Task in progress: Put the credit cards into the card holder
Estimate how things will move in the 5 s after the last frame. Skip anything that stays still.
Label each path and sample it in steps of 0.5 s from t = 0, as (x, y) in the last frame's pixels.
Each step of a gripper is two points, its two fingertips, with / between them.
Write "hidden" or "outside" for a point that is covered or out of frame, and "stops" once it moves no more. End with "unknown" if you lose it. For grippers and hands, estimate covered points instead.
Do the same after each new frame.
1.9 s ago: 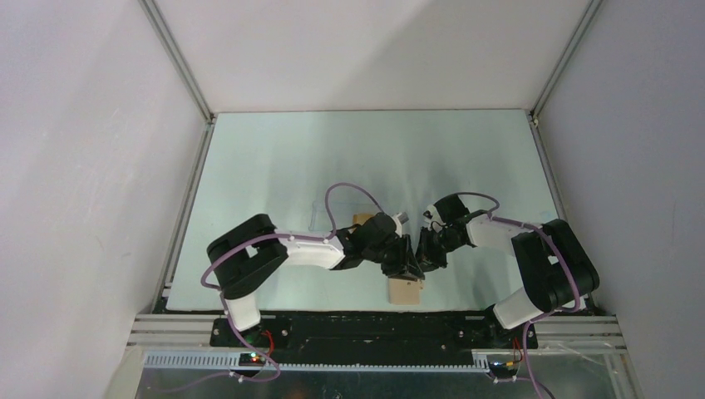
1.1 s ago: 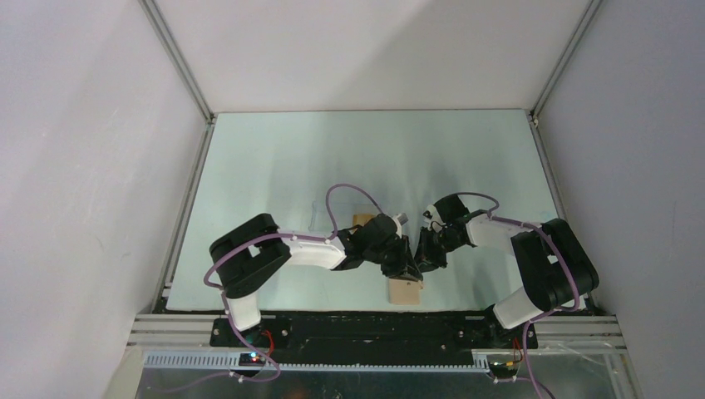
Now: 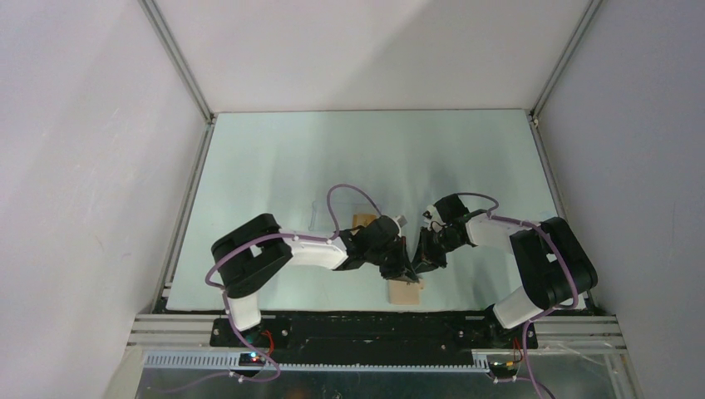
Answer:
robot's left gripper: (418, 280)/(418, 280) (407, 281)/(407, 281) (406, 281)/(406, 281) (406, 281)/(406, 281) (406, 281)/(406, 281) (406, 281)/(406, 281) (404, 282)/(404, 282) (405, 283)/(405, 283) (399, 281)/(402, 280) stops
robot's right gripper: (409, 273)/(409, 273) (409, 273)/(409, 273) (408, 273)/(408, 273) (411, 268)/(411, 268) (415, 275)/(415, 275) (412, 284)/(412, 284) stops

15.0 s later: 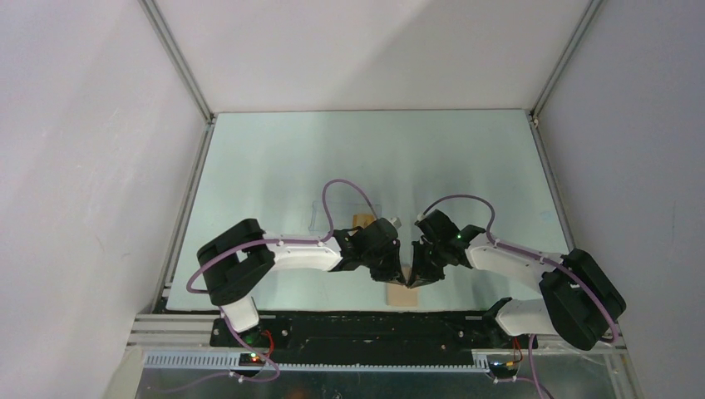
robot's right gripper: (409, 285)/(409, 285) (408, 286)/(408, 286) (407, 286)/(407, 286) (406, 282)/(406, 282) (407, 286)/(407, 286) (407, 288)/(407, 288) (408, 285)/(408, 285) (407, 271)/(407, 271) (409, 275)/(409, 275) (408, 285)/(408, 285) (409, 286)/(409, 286)

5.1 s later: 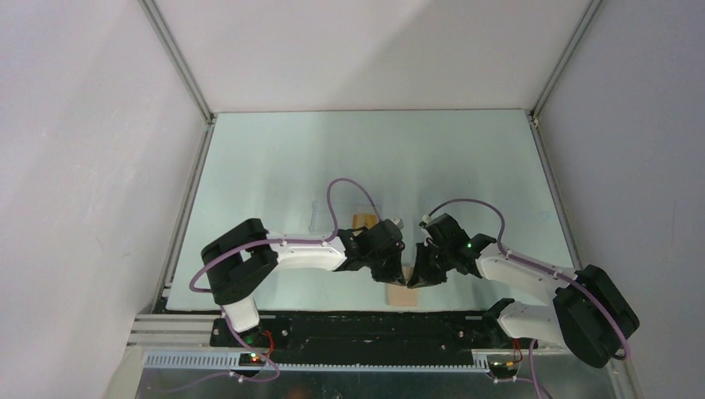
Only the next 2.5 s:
robot's left gripper: (405, 283)/(405, 283) (403, 284)/(403, 284) (401, 285)/(401, 285) (386, 274)/(410, 272) (297, 213)/(316, 205) (228, 219)/(255, 205)
robot's right gripper: (409, 285)/(409, 285) (408, 285)/(408, 285) (406, 287)/(406, 287) (409, 260)/(425, 263) (448, 224)/(475, 233) (472, 211)/(501, 220)

